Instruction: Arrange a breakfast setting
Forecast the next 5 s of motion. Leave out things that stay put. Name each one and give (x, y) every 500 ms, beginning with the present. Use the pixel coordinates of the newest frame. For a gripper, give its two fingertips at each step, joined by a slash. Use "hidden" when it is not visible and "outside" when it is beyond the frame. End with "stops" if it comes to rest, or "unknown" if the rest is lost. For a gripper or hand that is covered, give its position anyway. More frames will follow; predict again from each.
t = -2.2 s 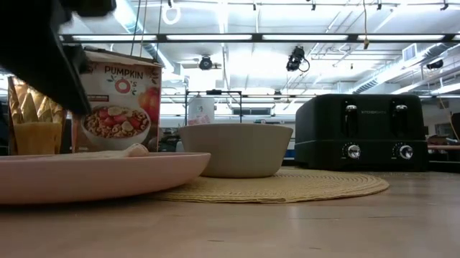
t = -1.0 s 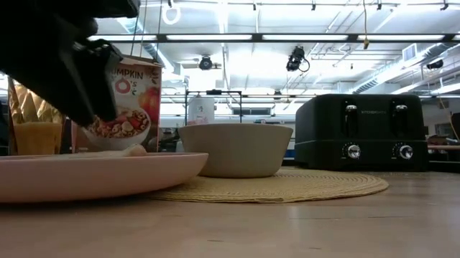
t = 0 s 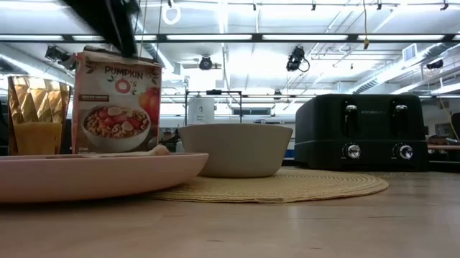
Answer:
amber glass of juice: (39, 120) (39, 120) (39, 120) (39, 120) (39, 120) (57, 87) (129, 39) (149, 27) (168, 15) (185, 5) (192, 4)
robot's left gripper: (129, 57)/(109, 40) outside (64, 2)/outside (42, 73)/(53, 74) (37, 99)/(41, 101) (60, 61)/(60, 61) (119, 8)/(118, 7) outside outside outside outside
robot's right gripper: outside outside outside outside outside outside outside outside outside outside/(187, 18) (194, 0)/(192, 28)

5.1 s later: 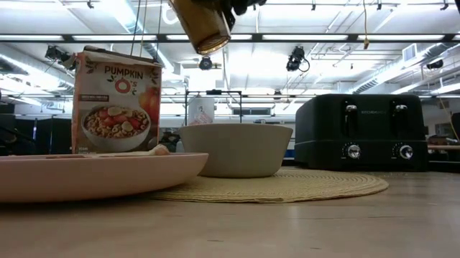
amber glass of juice: (193, 4) (197, 0) (209, 0) (246, 0) (280, 15) (301, 53) (302, 88) (286, 115) (279, 122) (289, 118) (309, 109)
robot's left gripper: outside outside outside outside (194, 4)/outside (192, 14)/outside (188, 9)/outside (187, 11)/outside (187, 7)/outside (184, 9)/outside (181, 5)/outside
robot's right gripper: outside/(188, 22) outside/(187, 15) outside/(199, 2) outside outside/(270, 23) (286, 61)/(298, 76) (279, 90)/(298, 103) (262, 119)/(286, 125) (256, 127)/(281, 131) (257, 124)/(282, 129) (278, 112)/(304, 121)

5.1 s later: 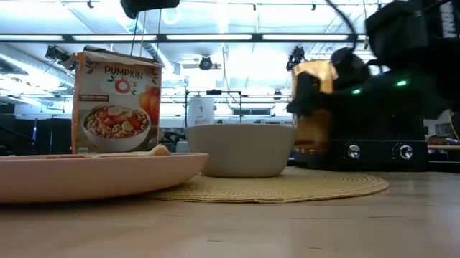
amber glass of juice: (313, 107) (297, 125) (294, 125) (291, 126) (291, 126) (290, 126) (292, 125) (289, 126) stops
robot's left gripper: (181, 3)/outside outside outside outside outside outside (199, 15)/outside (259, 64)/(266, 55) (282, 86)/(284, 84) (281, 91)/(281, 92) (283, 89)/(284, 90)
robot's right gripper: (288, 108)/(313, 119) (275, 128)/(295, 135) (269, 129)/(289, 135) (268, 123)/(289, 129) (266, 123)/(286, 130) (266, 121)/(286, 128) (271, 124)/(287, 133) (273, 133)/(289, 141) (273, 133)/(290, 142) (270, 129)/(287, 139) (272, 132)/(288, 141)

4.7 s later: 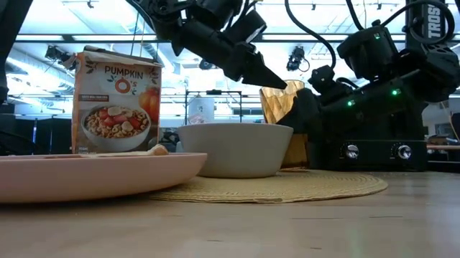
robot's left gripper: (283, 89)/(284, 89) (284, 88)/(285, 89) (290, 63)/(291, 59) (218, 38)/(213, 20) (186, 59)/(182, 40) (182, 53)/(179, 33) (179, 24)/(178, 4) (182, 16)/outside outside outside (151, 6)/outside
robot's right gripper: (270, 129)/(287, 138) (277, 128)/(293, 136) (296, 125)/(308, 133) (313, 137)/(322, 143) (305, 132)/(312, 137) (293, 137)/(301, 141) (311, 131)/(318, 136) (312, 21)/(318, 35) (237, 58)/(254, 70) (235, 94)/(245, 103) (238, 117)/(244, 127)

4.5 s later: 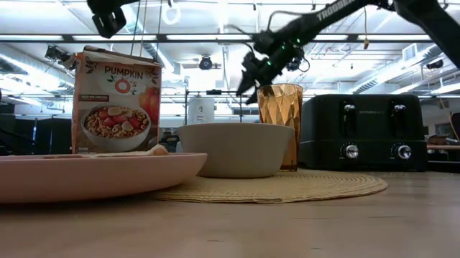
spoon with lavender handle: hidden hidden hidden hidden (240, 128) (243, 89) hidden (341, 9) (379, 126) (365, 161) (356, 164)
robot's left gripper: outside (151, 6)/outside (157, 13)/outside (156, 12)/outside (157, 13)/outside (153, 13)/outside (156, 16)/outside (156, 8)/outside (150, 5)/outside stops
robot's right gripper: (235, 94)/(245, 103) (238, 117)/(244, 127) (238, 119)/(241, 127) (237, 122)/(238, 124) (235, 118)/(235, 118) (232, 77)/(232, 77) outside outside (340, 134)/(341, 134) (327, 143)/(327, 143) (318, 155)/(320, 155)

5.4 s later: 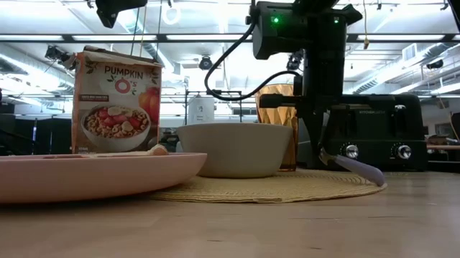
spoon with lavender handle: (353, 166) (385, 167) (378, 175) (364, 174) (365, 175) (359, 175) (342, 172) (328, 167) (327, 171) stops
round woven placemat: (257, 184) (257, 184) (254, 183) (254, 183) (254, 183) (249, 183) stops
robot's left gripper: (149, 2)/outside (149, 2)/outside outside outside outside outside outside outside outside (135, 24)/(141, 18) (138, 59)/(144, 57)
robot's right gripper: (318, 156)/(320, 156) (336, 155)/(337, 155) (329, 167)/(333, 168) (317, 152)/(332, 154) (331, 161)/(349, 164) (331, 177)/(346, 180) (316, 168)/(324, 170) (315, 170)/(323, 171) (310, 169)/(327, 172) (297, 61)/(314, 74) outside

